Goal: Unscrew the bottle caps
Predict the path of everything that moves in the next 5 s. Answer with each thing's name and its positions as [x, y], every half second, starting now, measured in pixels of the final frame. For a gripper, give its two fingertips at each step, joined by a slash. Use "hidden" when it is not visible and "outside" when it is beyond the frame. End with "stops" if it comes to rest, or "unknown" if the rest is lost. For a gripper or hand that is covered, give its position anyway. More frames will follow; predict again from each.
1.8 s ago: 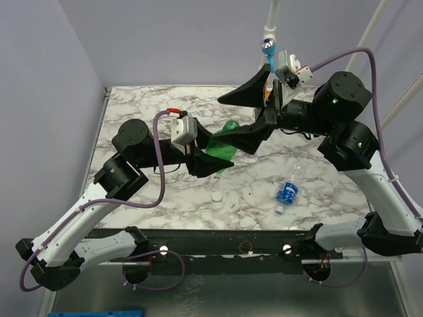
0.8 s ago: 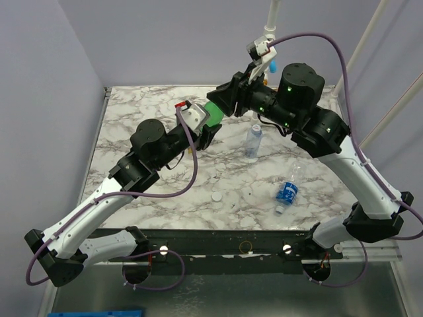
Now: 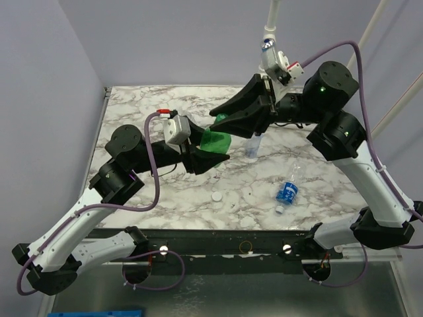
green plastic bottle: [215, 142] [212, 130] [210, 120] [209, 118] [214, 132] [216, 136] [213, 125] [211, 117] [210, 115] [214, 128] [218, 140]
green bottle cap: [221, 119] hidden hidden hidden hidden [225, 114] [221, 104] [216, 98] [215, 97] [222, 105] [229, 119]
robot's left gripper: [225, 137]/[230, 153] [227, 140]/[232, 155] [208, 113]/[219, 123] [206, 113]/[218, 123] [221, 131]/[229, 143] [231, 151]/[233, 167] [215, 121]/[225, 133] [209, 114]/[220, 124] [207, 112]/[219, 122] [219, 123]/[228, 136] [229, 144]/[233, 160]
robot's right gripper: [209, 127]/[208, 117] [210, 139]/[209, 105] [203, 93]/[220, 81] [206, 92]/[212, 88] [213, 114]/[213, 107] [221, 138]/[215, 114] [214, 103]/[225, 84] [208, 92]/[217, 84] [211, 90]/[213, 88] [215, 104]/[216, 98] [223, 126]/[221, 117]

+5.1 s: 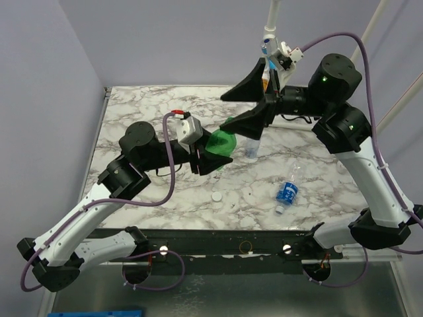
green plastic bottle: [219, 143] [212, 121] [210, 110] [211, 109] [214, 121] [217, 142] [216, 139] [212, 124] [212, 124] [216, 136] [217, 146]
green bottle cap: [231, 123] [219, 102] [214, 93] hidden [224, 105] [228, 121] [226, 121] hidden hidden [229, 120] [231, 128]
robot's left gripper: [228, 142]/[232, 157] [209, 113]/[221, 123] [205, 109]/[217, 118] [205, 108]/[217, 117] [210, 112]/[221, 121] [229, 150]/[232, 165] [221, 140]/[227, 155] [209, 122]/[219, 133] [208, 115]/[219, 125] [215, 124]/[224, 136] [225, 148]/[228, 164]
robot's right gripper: [221, 124]/[221, 98] [214, 85]/[231, 73] [208, 85]/[221, 77] [207, 87]/[215, 82] [209, 90]/[212, 87] [224, 133]/[222, 125] [219, 113]/[228, 88] [209, 96]/[224, 86] [212, 97]/[220, 92] [218, 104]/[219, 101] [227, 134]/[225, 127]

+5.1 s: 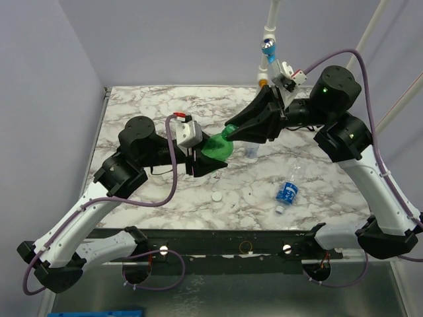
green plastic bottle: [217, 147] [217, 126] [215, 117] [217, 115] [217, 114] [216, 132] [211, 143] [207, 145] [207, 146] stops
green bottle cap: [231, 129] [227, 110] [222, 100] [223, 98] hidden hidden [244, 130] hidden hidden [235, 188] [235, 188]
robot's left gripper: [225, 147]/[228, 162] [217, 123]/[226, 135] [213, 114]/[223, 126] [214, 114]/[224, 124] [214, 112]/[224, 122] [225, 127]/[231, 142] [219, 142]/[224, 158] [208, 146]/[215, 160] stops
robot's right gripper: [226, 134]/[225, 127] [221, 102]/[236, 83] [214, 90]/[227, 82] [212, 91]/[224, 84] [215, 91]/[220, 88] [226, 115]/[227, 107] [235, 128]/[236, 119] [234, 174]/[238, 171] [228, 191]/[233, 188] [225, 190]/[240, 182] [233, 140]/[247, 118]

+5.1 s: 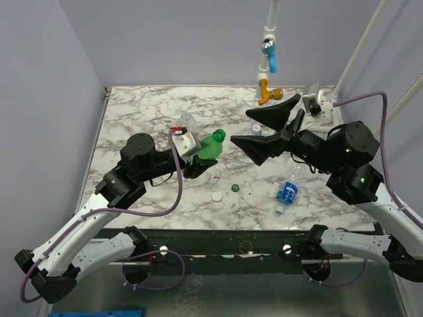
robot's left gripper: [212, 147]/[218, 160] [213, 148]/[219, 162] [210, 144]/[220, 165] [179, 128]/[200, 148] [156, 125]/[180, 139] [155, 130]/[179, 143] [158, 134]/[181, 148] [161, 132]/[183, 147] [165, 133]/[186, 149] [166, 134]/[187, 150] [169, 136]/[189, 152]
robot's right gripper: [230, 136]/[243, 112] [207, 137]/[216, 120] [208, 137]/[211, 132] [208, 133]/[213, 127] [205, 141]/[210, 137] [201, 142]/[206, 138] [196, 145]/[211, 135] [217, 119]/[239, 111] [242, 132]/[262, 127] [246, 129]/[262, 126] [251, 130]/[257, 128]

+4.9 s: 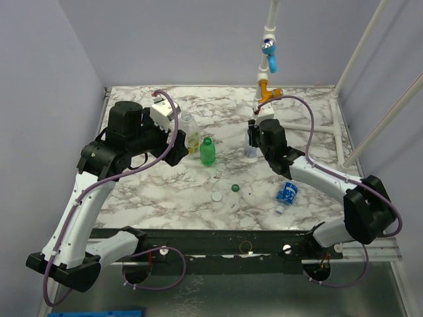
clear bottle with pale label: [252, 141] [247, 137] [229, 127] [220, 130] [217, 127] [214, 122] [211, 117] [209, 116] [214, 129] [215, 131] [208, 113]
robot's left gripper: [168, 135]/[188, 151] [177, 141]/[193, 160] [196, 136]/[208, 159] [207, 131]/[218, 155] [214, 139]/[219, 149] [210, 127]/[217, 136] [209, 128]/[216, 137] [207, 125]/[215, 134] [219, 137]/[223, 147] [221, 154]/[221, 165] [206, 123]/[214, 132]
robot's right gripper: [251, 130]/[257, 128] [250, 125]/[256, 123] [241, 113]/[246, 109] [233, 119]/[235, 114] [227, 119]/[230, 114] [215, 104]/[226, 95] [212, 95]/[219, 91] [212, 96]/[216, 93] [214, 109]/[214, 102] [222, 136]/[217, 114] [214, 90]/[227, 77]

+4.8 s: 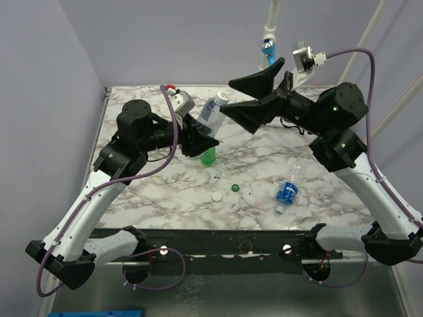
clear bottle with pale label: [211, 116] [206, 111] [205, 110] [213, 133] [214, 134] [212, 124] [208, 120] [212, 138] [214, 152] [210, 119] [207, 117]
robot's left gripper: [213, 131]/[219, 141] [205, 121]/[213, 130] [205, 123]/[213, 132] [216, 141]/[220, 151] [220, 167]/[217, 177] [210, 133]/[215, 145] [204, 126]/[212, 136] [214, 138]/[219, 149] [218, 170]/[216, 182] [210, 132]/[216, 142] [205, 127]/[213, 135]
robot's right gripper: [221, 104]/[229, 81] [203, 94]/[217, 84] [205, 88]/[209, 85] [213, 109]/[215, 102] [225, 138]/[222, 124] [216, 104]/[229, 89] [207, 101]/[212, 98] [211, 113]/[214, 107] [218, 150]/[214, 137] [214, 96]/[230, 80] [206, 92]/[217, 88]

